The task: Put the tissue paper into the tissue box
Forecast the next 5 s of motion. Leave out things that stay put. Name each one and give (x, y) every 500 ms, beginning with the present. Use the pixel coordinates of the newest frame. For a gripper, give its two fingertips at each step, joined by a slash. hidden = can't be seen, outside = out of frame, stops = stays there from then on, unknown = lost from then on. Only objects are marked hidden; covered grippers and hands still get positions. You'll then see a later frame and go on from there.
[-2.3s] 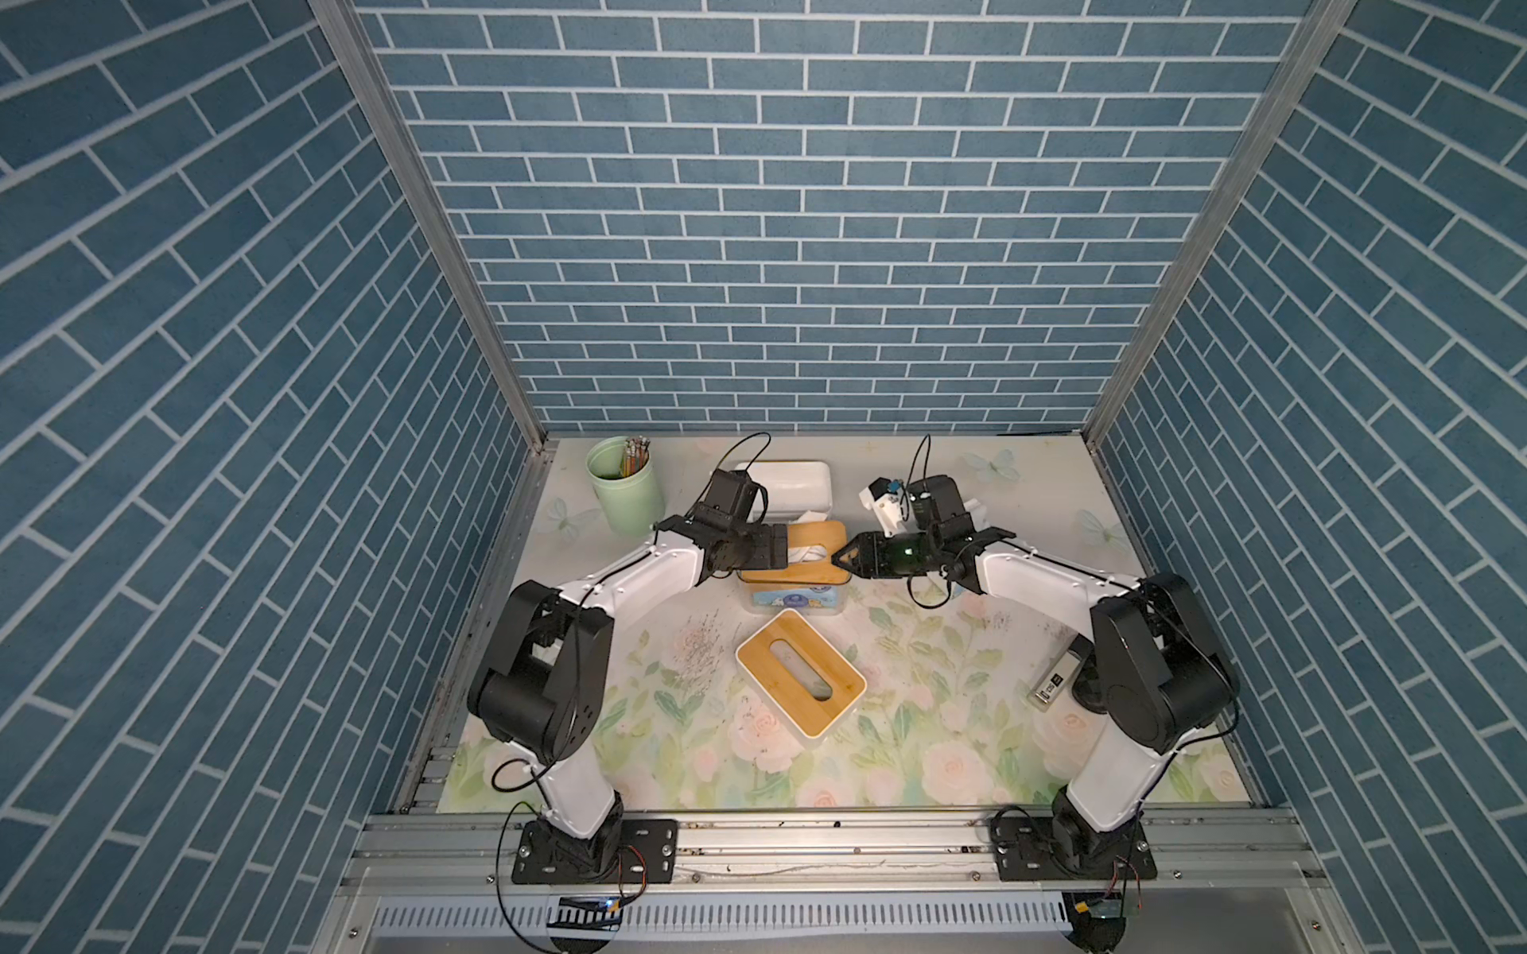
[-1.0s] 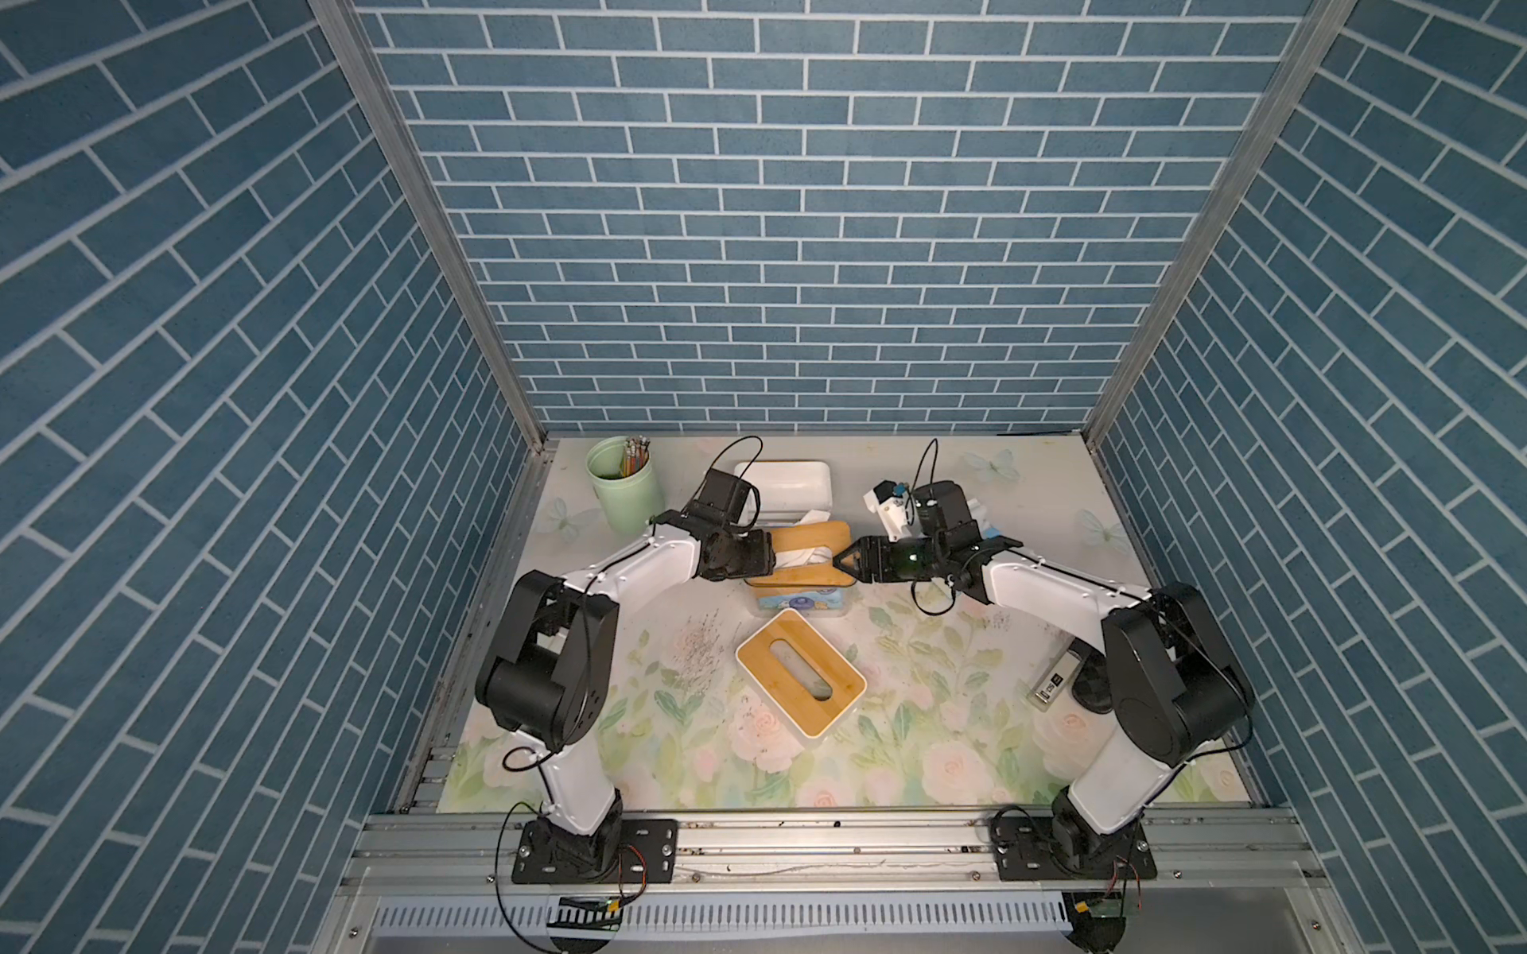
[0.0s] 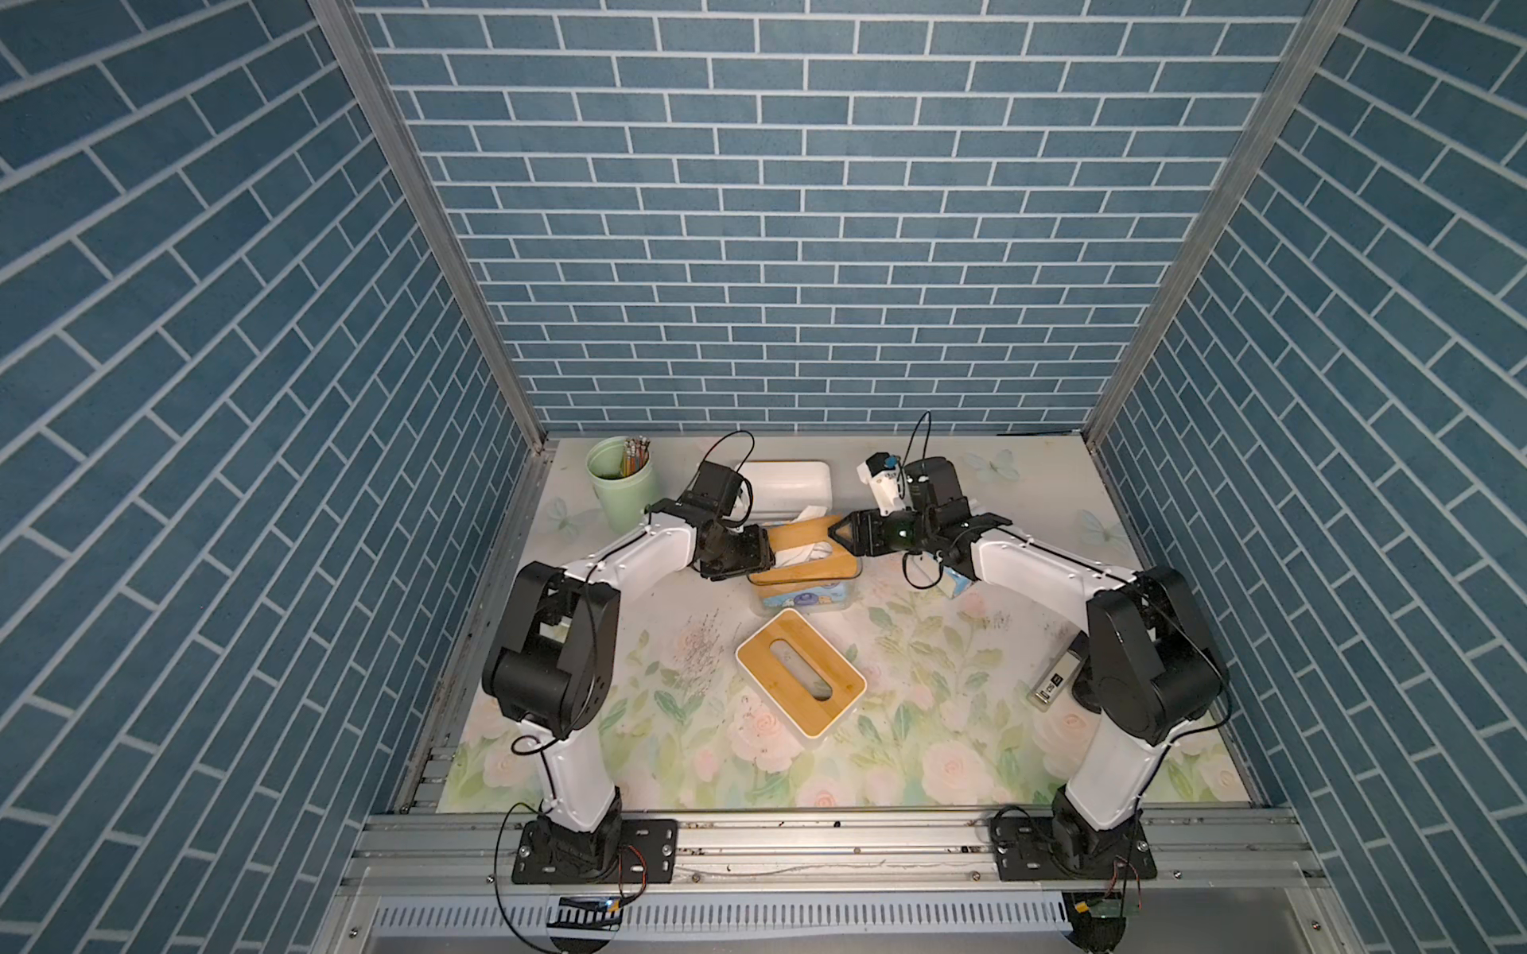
robot's right gripper: (828, 532)/(852, 528) (825, 531)/(843, 528) (829, 528)/(852, 525) (835, 538)/(859, 535) (837, 560)/(860, 557) (831, 570)/(853, 566) (833, 562)/(857, 556) (829, 558)/(846, 554) (827, 560)/(840, 559) stops

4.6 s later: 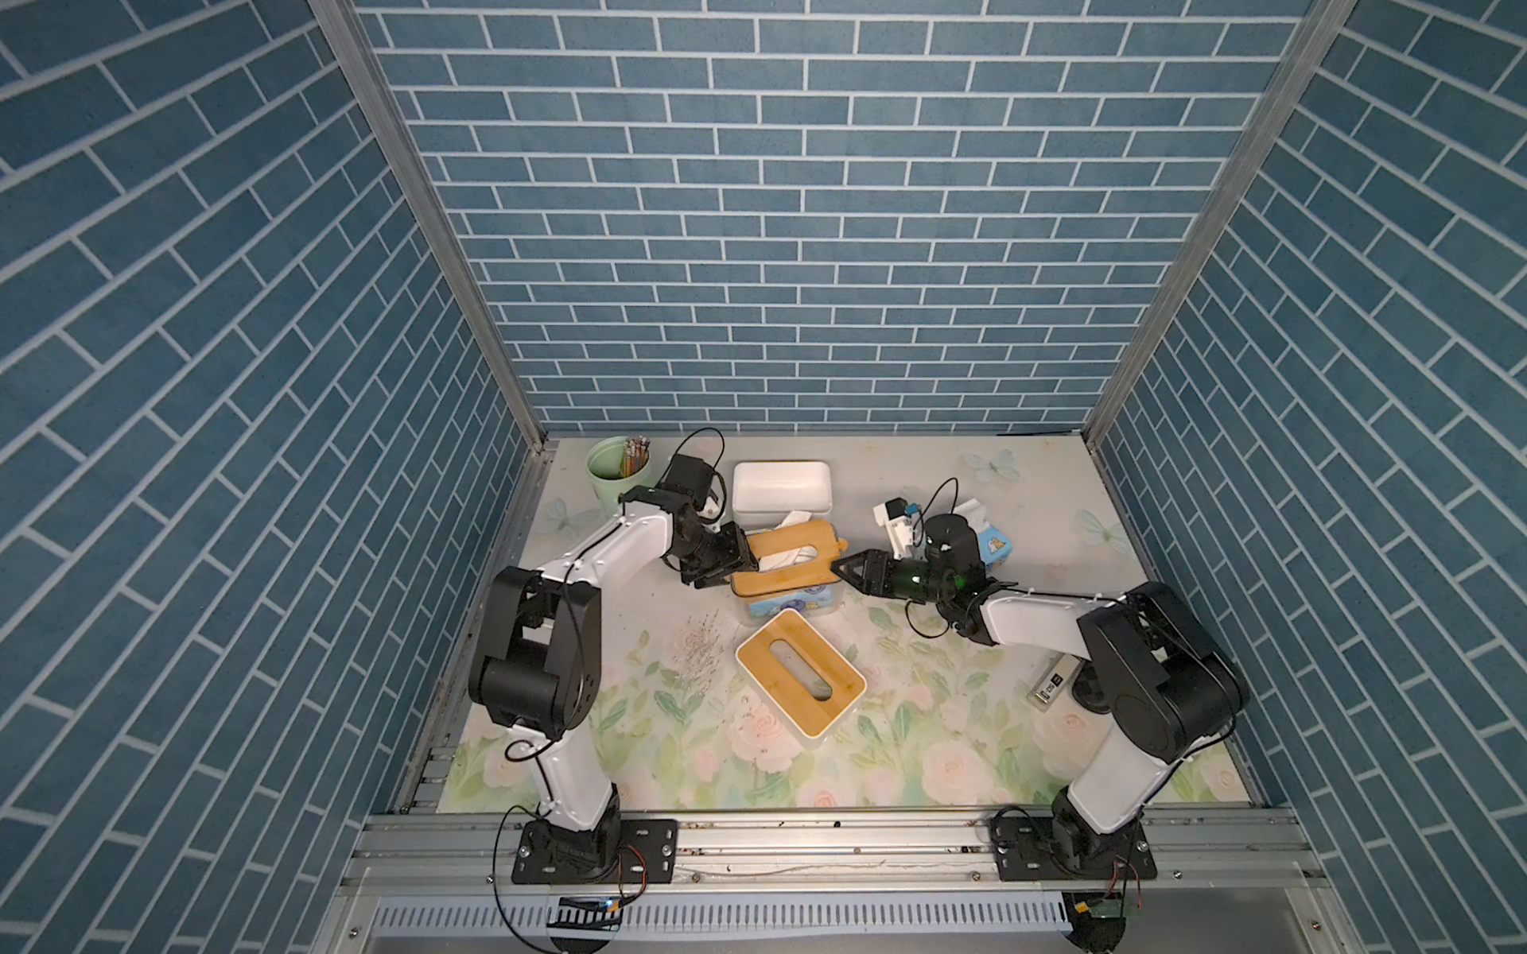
robot's left gripper: (732, 579)/(757, 568) (729, 576)/(754, 565) (731, 576)/(757, 565) (733, 576)/(757, 564) (732, 584)/(756, 572) (727, 596)/(752, 584) (711, 582)/(759, 563) (701, 573)/(743, 558) (723, 560)/(748, 552) stops
robot's right gripper: (830, 566)/(842, 569) (826, 566)/(839, 567) (831, 538)/(851, 539) (817, 525)/(836, 525) (813, 532)/(829, 531) (807, 540)/(826, 537) (827, 532)/(850, 529) (791, 551)/(809, 539) (778, 571)/(795, 561) (778, 571)/(786, 566) (780, 570)/(781, 570)

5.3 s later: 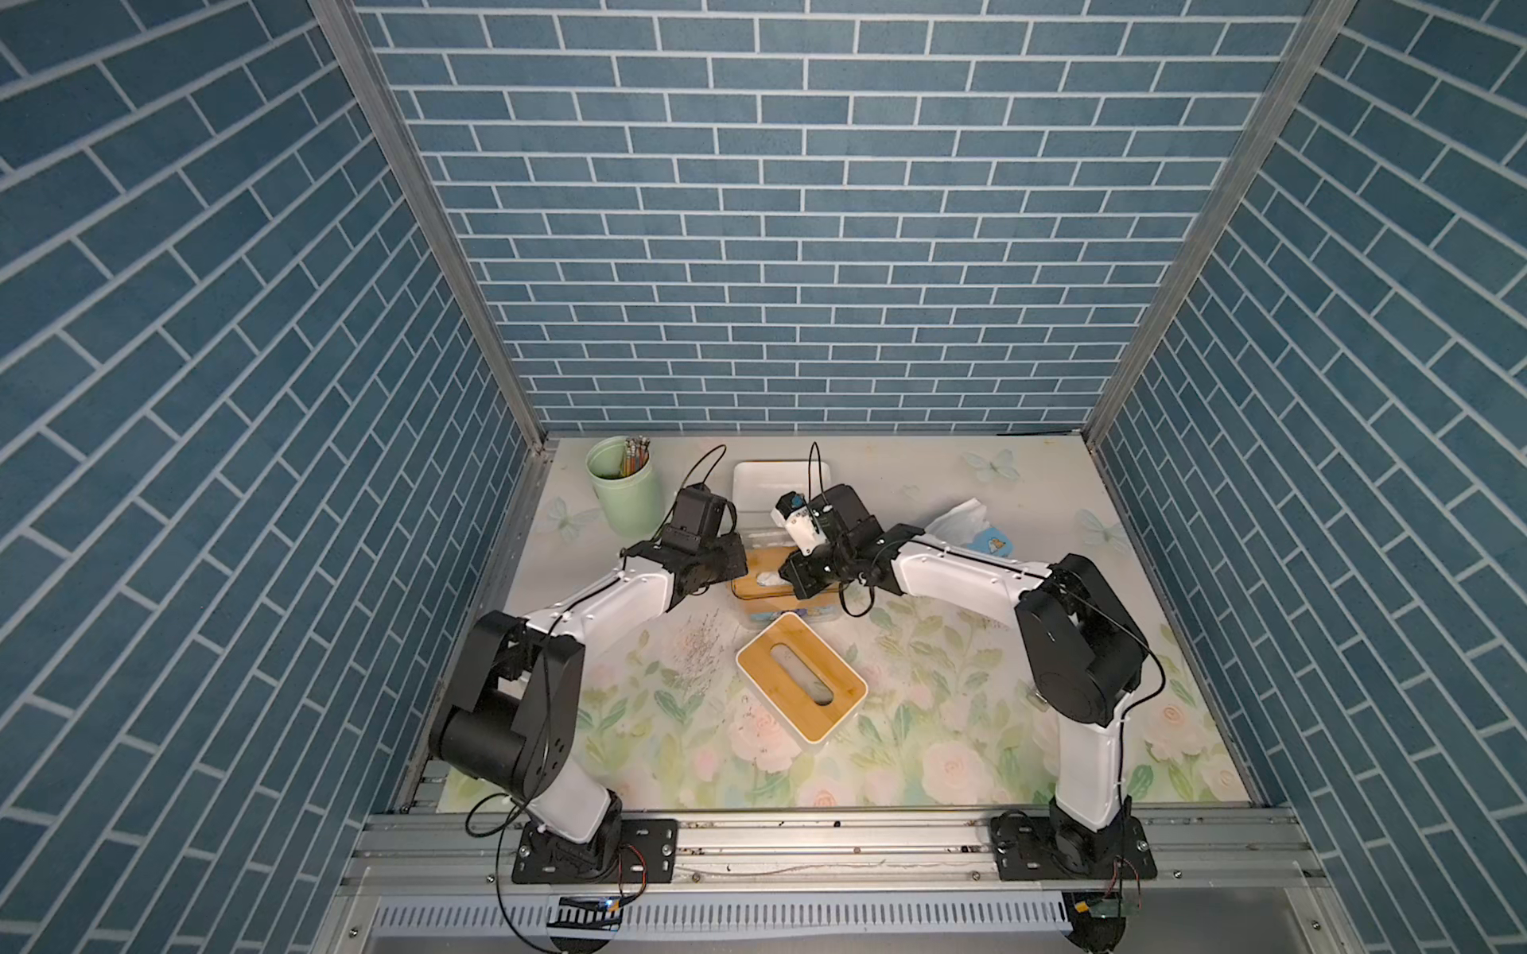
robot's left gripper: (731, 557)/(735, 556) (731, 553)/(734, 553) (732, 552)/(734, 551) (732, 551)/(734, 550) (729, 547)/(731, 547) (734, 544)/(737, 543) (735, 544)/(738, 544) (735, 539)/(740, 538) (732, 528)/(752, 527) stops
robot's right gripper: (780, 574)/(780, 574) (774, 579)/(775, 579) (783, 566)/(793, 559) (779, 573)/(790, 565) (772, 572)/(773, 572) (766, 574)/(766, 574) (784, 562)/(798, 555) (797, 565)/(811, 552) (801, 554)/(811, 538) (806, 567)/(813, 555) (808, 565)/(809, 562)

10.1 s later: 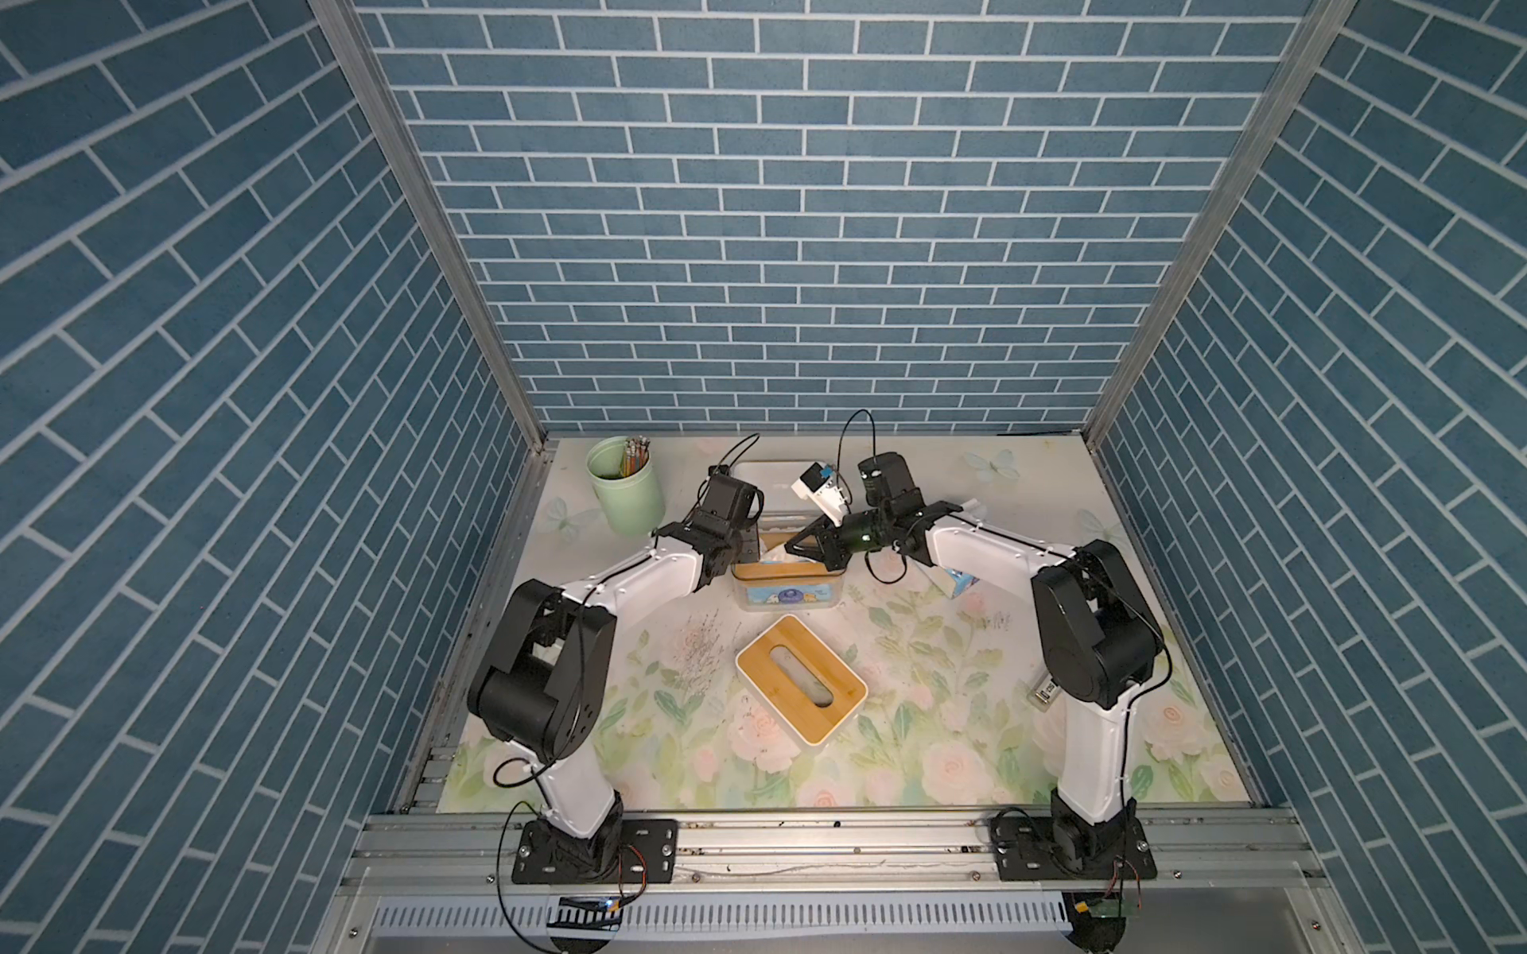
orange slotted lid: (787, 553) (787, 553) (787, 553) (787, 553) (787, 553) (787, 553) (787, 549) (796, 522) (800, 508) stops
clear plastic tissue box: (790, 563) (790, 563) (790, 563) (790, 563) (790, 563) (790, 563) (788, 557) (796, 531) (800, 518) stops
white tissue paper: (783, 553) (785, 553) (786, 552) (787, 551) (787, 551) (787, 551) (787, 546) (795, 520) (799, 506) stops
robot's left gripper: (732, 537)/(735, 536) (732, 537)/(735, 536) (731, 537)/(735, 536) (724, 542)/(739, 540) (716, 526)/(742, 523) (701, 563)/(735, 560) (724, 594)/(749, 593) (738, 552)/(761, 551) (734, 537)/(764, 536) (706, 478)/(740, 471) (704, 455)/(738, 449)
robot's right gripper: (787, 546)/(787, 546) (786, 545)/(786, 545) (787, 539)/(787, 539) (788, 523)/(796, 517) (820, 519)/(837, 506) (837, 603)/(859, 586) (820, 593)/(841, 583) (829, 550)/(850, 545) (845, 533)/(871, 527) (841, 488)/(869, 486) (848, 492)/(869, 491)

